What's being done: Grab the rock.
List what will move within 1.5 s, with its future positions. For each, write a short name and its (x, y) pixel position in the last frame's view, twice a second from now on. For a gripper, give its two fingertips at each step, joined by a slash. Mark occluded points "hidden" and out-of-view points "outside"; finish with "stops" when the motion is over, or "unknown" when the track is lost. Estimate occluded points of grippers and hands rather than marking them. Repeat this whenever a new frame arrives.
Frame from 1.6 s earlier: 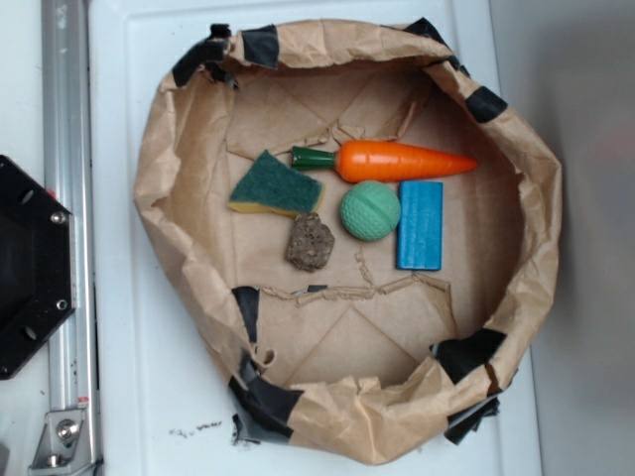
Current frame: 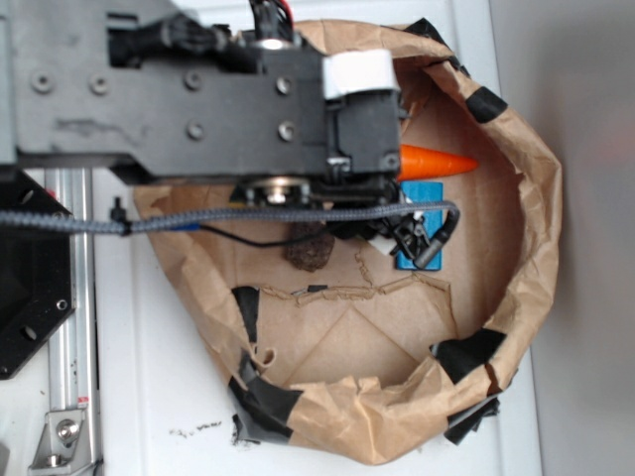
green and yellow sponge: (276, 188) hidden (282, 182) (288, 176)
black robot gripper: (359, 145)/(303, 196) (332, 184)/(276, 237) (329, 219)/(275, 271) (331, 229)/(289, 268)

